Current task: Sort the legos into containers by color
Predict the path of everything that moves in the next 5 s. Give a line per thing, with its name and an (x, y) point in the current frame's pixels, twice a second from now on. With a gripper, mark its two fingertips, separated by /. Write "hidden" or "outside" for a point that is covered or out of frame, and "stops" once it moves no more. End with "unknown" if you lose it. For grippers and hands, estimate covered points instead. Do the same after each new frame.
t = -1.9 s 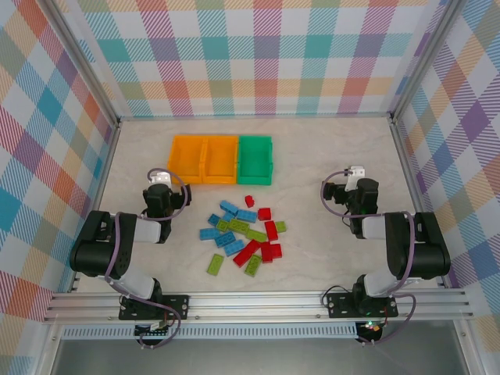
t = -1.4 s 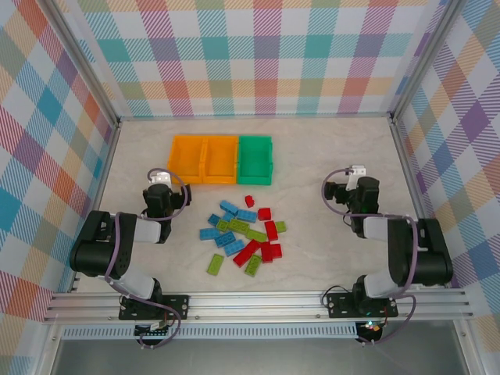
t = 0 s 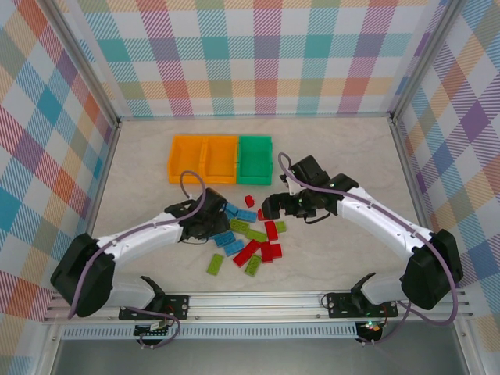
long blue brick: (229, 207) (229, 207) (229, 207) (229, 207) (229, 207) hidden hidden hidden (233, 205) (239, 190) (246, 170)
robot's left gripper: (209, 228)/(223, 224) (213, 225)/(228, 220) (214, 227)/(226, 223) (216, 216)/(225, 213) (185, 154)/(192, 150) (178, 159)/(192, 150) (175, 165)/(200, 161) (165, 211)/(192, 219) (170, 212)/(198, 222) (178, 204)/(206, 210) (180, 208)/(208, 205)
robot's right gripper: (266, 213)/(290, 212) (266, 214)/(291, 212) (267, 213)/(292, 212) (267, 212)/(292, 211) (264, 207)/(289, 206) (266, 208)/(291, 206) (236, 212)/(257, 204) (222, 207)/(234, 201) (228, 204)/(232, 201) (253, 146)/(258, 145) (247, 150)/(255, 148)

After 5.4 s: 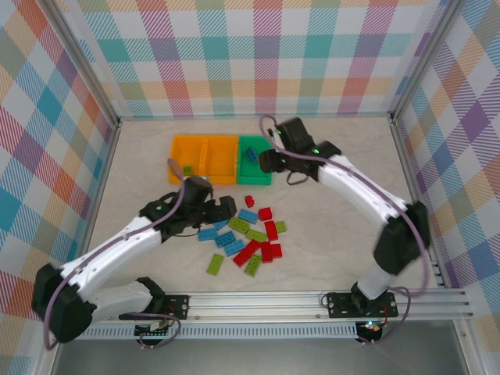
small red brick: (249, 201) hidden hidden hidden hidden (229, 158) (229, 158) (229, 158) (229, 158) hidden hidden
robot's left gripper: (204, 213)/(231, 207) (240, 201)/(259, 196) (245, 204)/(254, 202) (245, 187)/(250, 186) (217, 147)/(222, 146) (213, 155)/(225, 151) (200, 208)/(213, 202) (209, 220)/(223, 211) (209, 216)/(216, 212) (239, 169)/(247, 167) (248, 163)/(259, 161)
robot's right gripper: (263, 162)/(277, 159) (274, 211)/(298, 202) (274, 212)/(298, 203) (276, 218)/(300, 209) (278, 218)/(301, 209) (276, 218)/(300, 210) (271, 219)/(295, 211) (271, 219)/(295, 211) (271, 218)/(295, 210) (270, 212)/(293, 206) (273, 211)/(297, 205)

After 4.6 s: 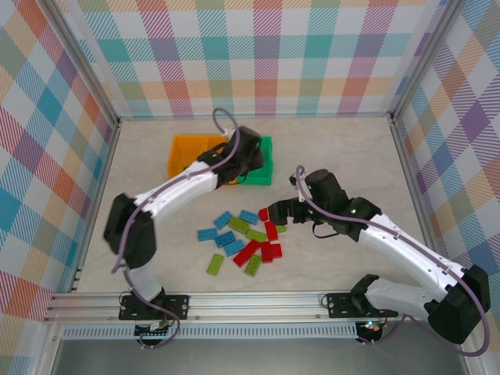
square red brick: (265, 213) (265, 213) (265, 213) hidden hidden hidden hidden (218, 169) stops
robot's left gripper: (249, 158)/(256, 156) (247, 163)/(259, 160) (229, 160)/(244, 157) (188, 197)/(206, 210) (192, 221)/(208, 247) (175, 208)/(200, 228) (175, 207)/(201, 228) (182, 209)/(206, 230) (196, 225)/(223, 229) (203, 263)/(226, 268) (213, 264)/(223, 266)
robot's right gripper: (270, 211)/(294, 205) (273, 211)/(297, 205) (271, 215)/(296, 209) (259, 216)/(279, 212) (260, 214)/(269, 212) (238, 166)/(246, 164) (222, 156)/(233, 151) (221, 151)/(238, 143) (252, 200)/(273, 189) (267, 227)/(288, 217) (268, 227)/(289, 218)

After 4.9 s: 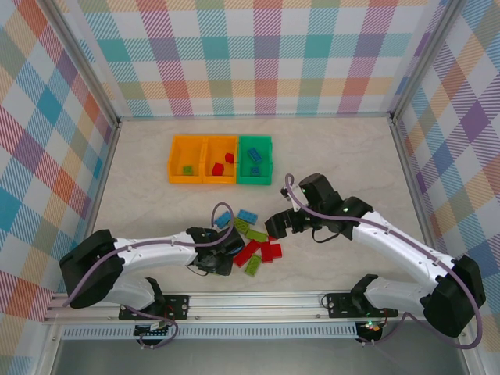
long green brick: (215, 264) (215, 264) hidden (195, 162) stops
robot's left gripper: (212, 264)/(225, 267) (215, 245)/(223, 246) (183, 171)/(192, 168) (183, 157)/(197, 154) (186, 162)/(210, 167) (193, 213)/(211, 239) (195, 213)/(212, 241) (200, 221)/(213, 252) (191, 212)/(209, 240) (174, 203)/(200, 225) (181, 216)/(203, 205)
robot's right gripper: (268, 227)/(289, 218) (266, 227)/(287, 219) (266, 226)/(286, 217) (265, 221)/(286, 213) (259, 228)/(280, 218) (251, 223)/(262, 214) (251, 224)/(259, 217) (252, 206)/(257, 202) (252, 161)/(261, 158) (254, 161)/(266, 157) (270, 199)/(292, 189)

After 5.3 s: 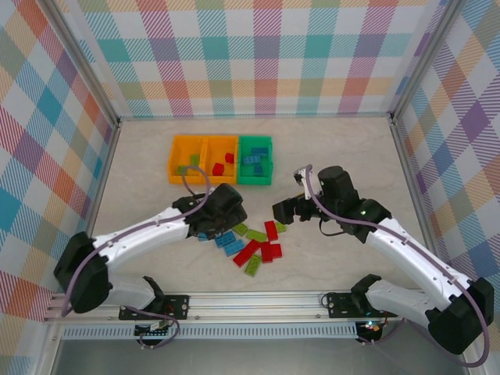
long green brick: (237, 226) (237, 227) (237, 229) (241, 211) hidden hidden hidden hidden (183, 148) stops
robot's left gripper: (218, 227)/(238, 215) (225, 227)/(243, 217) (227, 226)/(238, 221) (233, 203)/(241, 200) (184, 149)/(191, 145) (177, 150)/(189, 144) (174, 151)/(194, 145) (157, 201)/(184, 214) (169, 215)/(192, 238) (175, 212)/(197, 237) (175, 201)/(203, 211)
robot's right gripper: (273, 208)/(295, 198) (274, 208)/(296, 198) (276, 209)/(297, 199) (273, 214)/(293, 202) (268, 223)/(289, 213) (267, 222)/(288, 212) (246, 219)/(269, 214) (217, 224)/(241, 214) (214, 222)/(230, 213) (229, 210)/(243, 204) (249, 149)/(265, 147)

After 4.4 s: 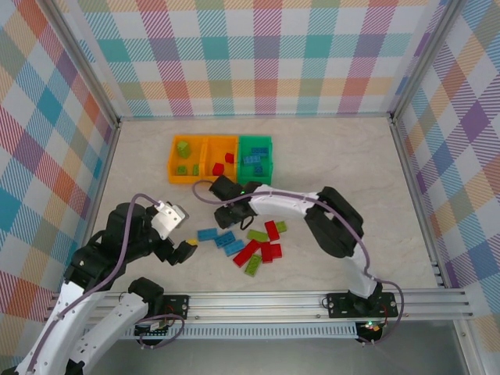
long red brick: (243, 256) (243, 256) (243, 256) (243, 256) hidden hidden hidden (241, 213) hidden hidden hidden
robot's left gripper: (173, 215)/(195, 239) (175, 201)/(202, 214) (178, 201)/(206, 206) (210, 212)/(235, 218) (233, 254)/(246, 259) (234, 257)/(245, 262) (239, 258)/(247, 262) (240, 236)/(248, 239) (214, 159)/(222, 158) (215, 141)/(227, 140) (220, 168)/(237, 183)
robot's right gripper: (224, 219)/(238, 211) (251, 152)/(266, 150) (243, 149)/(264, 145) (265, 165)/(290, 160) (287, 199)/(313, 196) (284, 201)/(310, 199) (284, 203)/(309, 201) (281, 209)/(304, 207) (279, 207)/(302, 205) (278, 207)/(302, 206) (276, 218)/(297, 217)

